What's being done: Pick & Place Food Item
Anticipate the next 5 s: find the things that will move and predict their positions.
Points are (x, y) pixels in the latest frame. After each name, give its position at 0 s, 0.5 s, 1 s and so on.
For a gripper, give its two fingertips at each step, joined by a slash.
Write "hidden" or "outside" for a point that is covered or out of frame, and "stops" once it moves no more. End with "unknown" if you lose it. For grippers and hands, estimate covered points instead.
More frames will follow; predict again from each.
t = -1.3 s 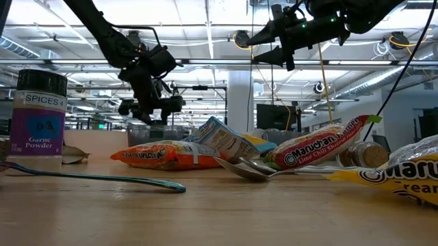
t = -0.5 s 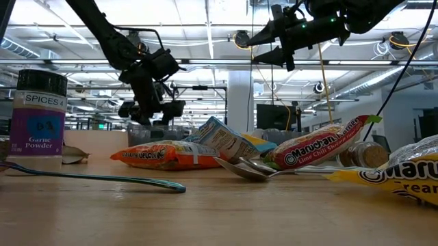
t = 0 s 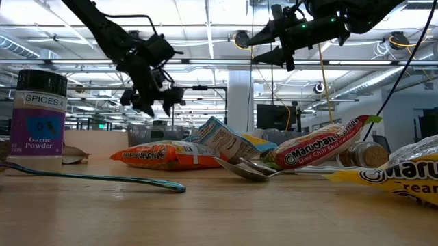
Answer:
robot's left gripper: (157, 114)/(172, 113) (161, 68)/(173, 62) (148, 34)/(152, 15) (107, 60)/(110, 41) (79, 76)/(90, 57) (89, 98)/(104, 81) (144, 95)/(154, 73) (164, 78)/(167, 53) (172, 66)/(176, 43) (174, 59)/(179, 33) (172, 58)/(178, 32)
robot's right gripper: (247, 45)/(254, 59) (247, 45)/(254, 59) (247, 45)/(254, 60) (241, 34)/(247, 54) (233, 36)/(238, 57) (234, 27)/(235, 50) (236, 30)/(235, 49) (241, 26)/(238, 36) (257, 83)/(249, 78) (242, 133)/(237, 117) (233, 136)/(233, 123)

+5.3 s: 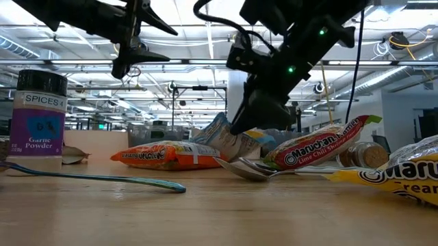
blue ramen packet: (229, 139) (228, 133) (228, 126) (230, 117) (232, 107) (234, 98) (238, 74) (248, 88) (248, 121) (247, 132) (234, 123)
robot's left gripper: (172, 59)/(178, 34) (171, 65)/(178, 42) (168, 70)/(176, 47) (167, 73)/(175, 51) (171, 64)/(178, 41) (199, 36)/(206, 15) (216, 39)/(222, 21) (212, 45)/(219, 30) (208, 50)/(216, 33) (206, 51)/(214, 34) (207, 69)/(211, 54)
robot's right gripper: (232, 133)/(233, 128) (233, 136)/(233, 136) (231, 104)/(231, 104) (239, 75)/(239, 75) (245, 72)/(245, 72) (236, 61)/(236, 61) (238, 41)/(238, 41) (244, 55)/(244, 55) (241, 94)/(241, 94) (237, 99)/(237, 99) (226, 85)/(226, 85)

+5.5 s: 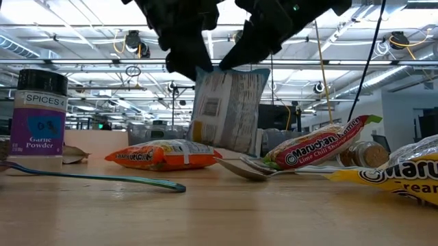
blue ramen packet: (227, 111) (227, 113) (229, 108) (232, 102) (235, 91) (239, 80) (239, 76) (238, 76) (250, 79) (266, 83) (286, 82)
robot's left gripper: (208, 86)/(212, 72) (214, 77)/(215, 74) (216, 76)/(216, 76) (229, 66)/(229, 66) (240, 41)/(240, 41) (235, 45)/(235, 45) (238, 40)/(238, 40) (237, 40)/(237, 40) (235, 43)/(236, 37) (225, 44)/(229, 36) (231, 34)/(235, 26)
robot's right gripper: (220, 68)/(220, 68) (220, 68)/(220, 68) (226, 35)/(225, 36) (241, 28)/(240, 40) (244, 35)/(242, 45) (245, 45)/(244, 50) (246, 47)/(245, 52) (248, 50)/(247, 50) (251, 50)/(251, 50) (267, 62)/(267, 62) (292, 61)/(292, 61)

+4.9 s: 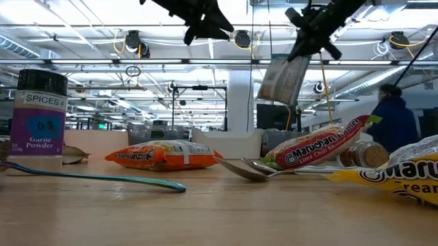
blue ramen packet: (283, 80) (300, 92) (307, 105) (315, 115) (317, 118) (317, 118) (317, 118) (319, 119) (321, 124) (322, 127) (320, 129)
robot's left gripper: (229, 36)/(234, 28) (233, 28)/(237, 20) stops
robot's right gripper: (289, 61)/(289, 61) (304, 75)/(304, 75) (309, 87)/(309, 87) (317, 100)/(317, 100) (320, 102)/(320, 102) (319, 102)/(319, 102) (316, 101)/(316, 101) (320, 102)/(320, 102) (323, 110)/(323, 110) (324, 111)/(324, 111) (319, 114)/(319, 114)

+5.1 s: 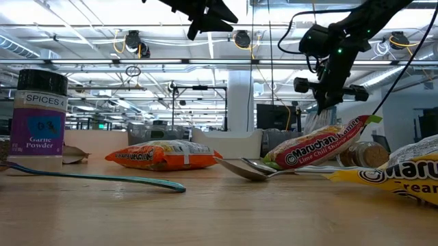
robot's right gripper: (319, 114)/(319, 114) (319, 114)/(319, 114) (319, 114)/(319, 114) (317, 114)/(321, 114) (315, 108)/(322, 109) (298, 86)/(304, 88) (280, 69)/(285, 73) (279, 67)/(283, 71) (279, 67)/(283, 71) (272, 63)/(275, 68) (264, 51)/(266, 57)

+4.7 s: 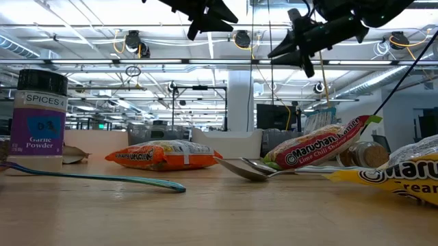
robot's left gripper: (233, 29)/(238, 20) (233, 29)/(237, 20) (233, 29)/(238, 20) (233, 29)/(237, 20) (233, 29)/(237, 20) (233, 29)/(238, 20) (233, 28)/(237, 20) (234, 25)/(239, 16) (238, 13)/(242, 3) (239, 1)/outside (213, 4)/outside
robot's right gripper: (268, 57)/(270, 62) (264, 50)/(265, 55) (264, 50)/(265, 56) (262, 46)/(263, 52) (259, 34)/(259, 40) (258, 29)/(257, 36) (258, 29)/(258, 36) (258, 29)/(258, 36) (257, 32)/(257, 39) (257, 31)/(257, 38) (255, 24)/(255, 31)

